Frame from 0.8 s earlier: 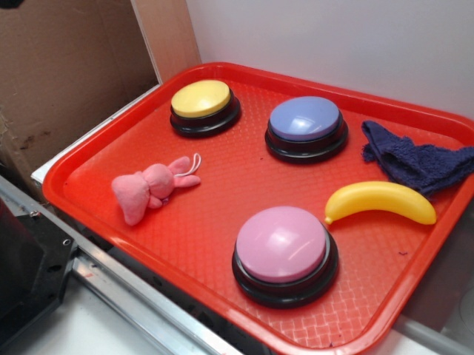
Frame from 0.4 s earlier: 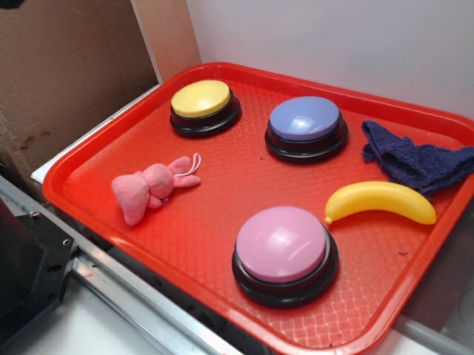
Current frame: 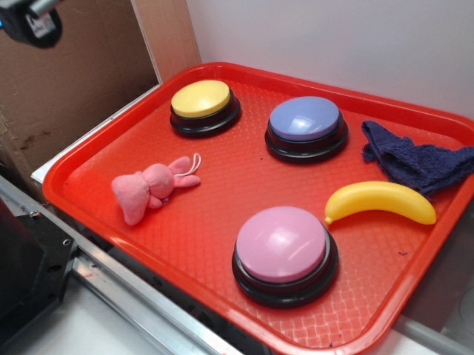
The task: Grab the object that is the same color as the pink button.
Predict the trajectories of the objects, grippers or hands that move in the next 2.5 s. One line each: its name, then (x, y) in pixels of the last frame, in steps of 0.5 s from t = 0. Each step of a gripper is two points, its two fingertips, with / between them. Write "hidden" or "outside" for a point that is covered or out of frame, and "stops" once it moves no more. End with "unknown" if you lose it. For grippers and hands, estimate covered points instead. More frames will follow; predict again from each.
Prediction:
pink plush bunny: (151, 188) (151, 188) (151, 188) (147, 172) (124, 112) (102, 52)
robot's right gripper: (6, 28)/(48, 39) (63, 102)/(107, 115) (104, 166)/(151, 178) (128, 197)/(174, 207) (121, 171)/(155, 178) (93, 74)/(122, 85)

